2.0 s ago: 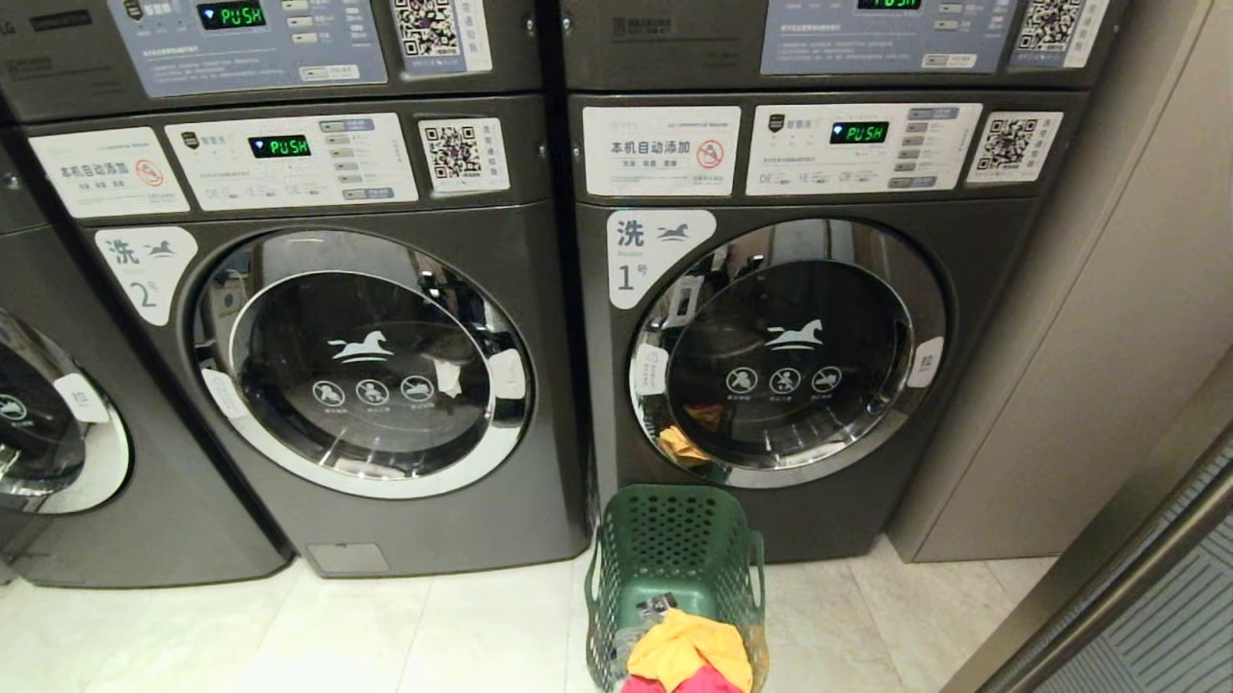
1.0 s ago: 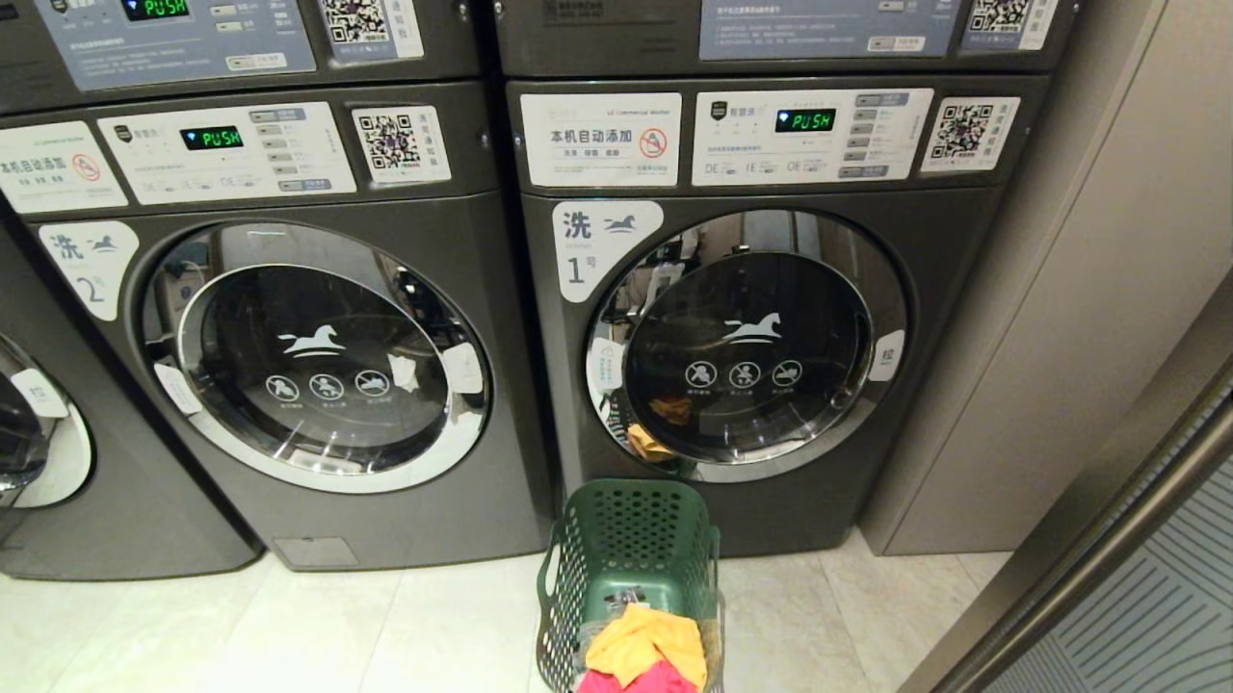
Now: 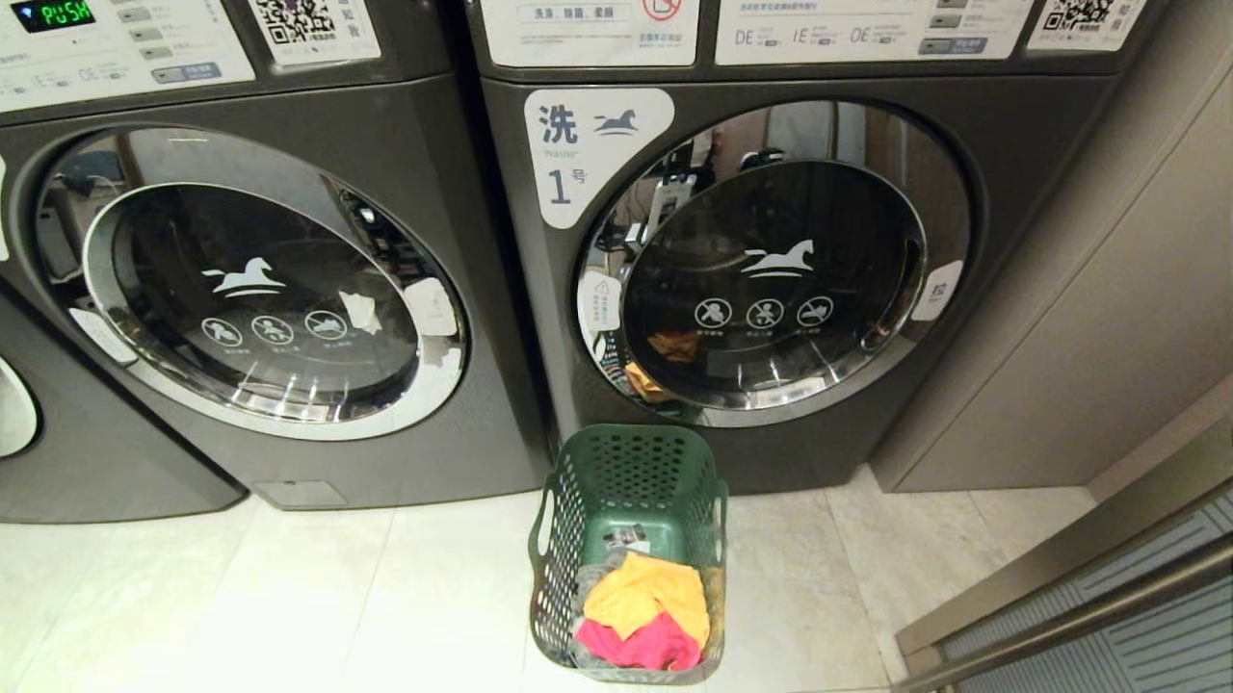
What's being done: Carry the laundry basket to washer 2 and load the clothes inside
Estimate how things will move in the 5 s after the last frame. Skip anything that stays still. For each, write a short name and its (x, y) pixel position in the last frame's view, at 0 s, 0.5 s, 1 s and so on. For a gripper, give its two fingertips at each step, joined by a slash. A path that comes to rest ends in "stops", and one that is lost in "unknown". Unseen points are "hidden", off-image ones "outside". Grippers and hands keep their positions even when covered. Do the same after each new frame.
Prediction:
robot's left gripper: outside outside outside outside (127, 490)/(163, 486) (279, 445)/(340, 433) (267, 391)/(325, 395) (270, 368)/(318, 383) (293, 343)/(340, 366) (314, 315)/(362, 341) (319, 317)/(366, 343)

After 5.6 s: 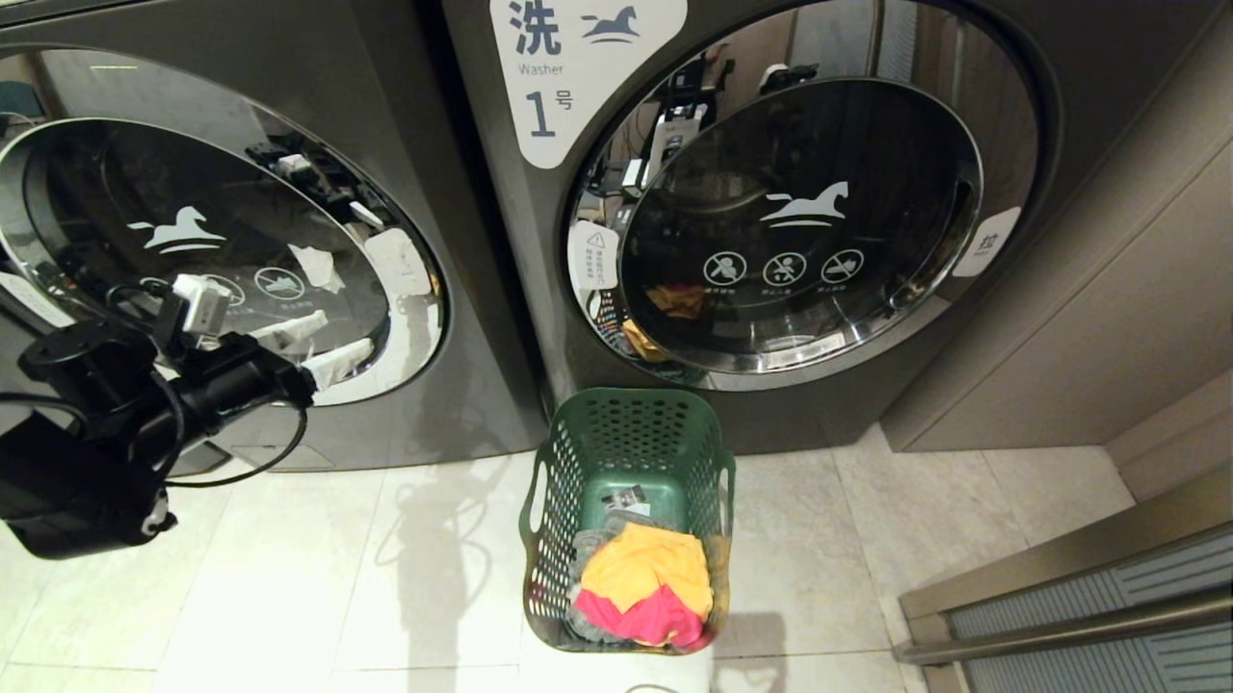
robot's left gripper: (320, 327)/(366, 351) (324, 332)/(370, 356) (329, 326)/(374, 351) (324, 315)/(370, 338) (318, 311)/(365, 335) (302, 310)/(350, 334) (299, 313)/(347, 336) (301, 314)/(351, 336) (313, 318)/(361, 340) (319, 320)/(367, 343) (323, 335)/(373, 355)

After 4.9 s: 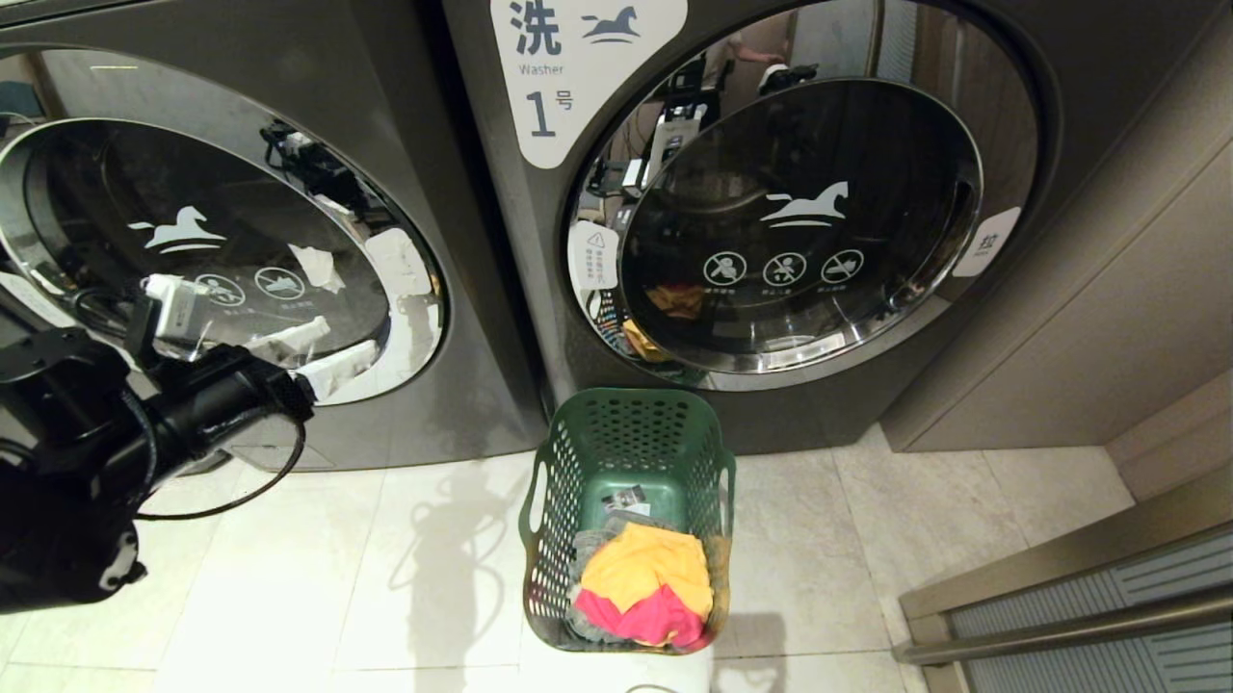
robot's left gripper: (321, 334)/(371, 354) (330, 333)/(381, 356) (331, 343)/(385, 368) (339, 347)/(392, 371) (342, 356)/(399, 375) (351, 373)/(408, 390) (365, 380)/(421, 398) (408, 392)/(466, 408) (387, 380)/(451, 384) (373, 391)/(439, 394) (363, 388)/(431, 394)

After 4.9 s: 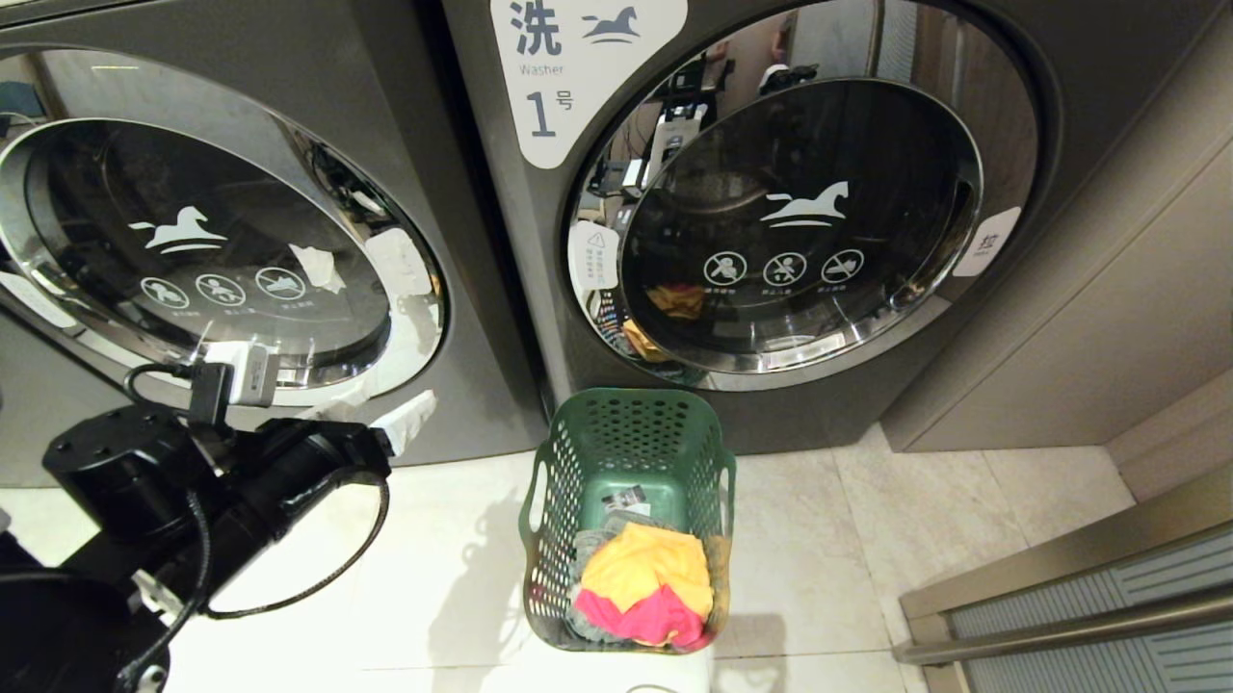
robot's left gripper: (362, 395)/(430, 401) (362, 369)/(430, 373) (332, 349)/(397, 351) (331, 317)/(389, 328) (328, 304)/(385, 318) (348, 275)/(402, 289) (359, 272)/(411, 286) (370, 269)/(421, 282) stops

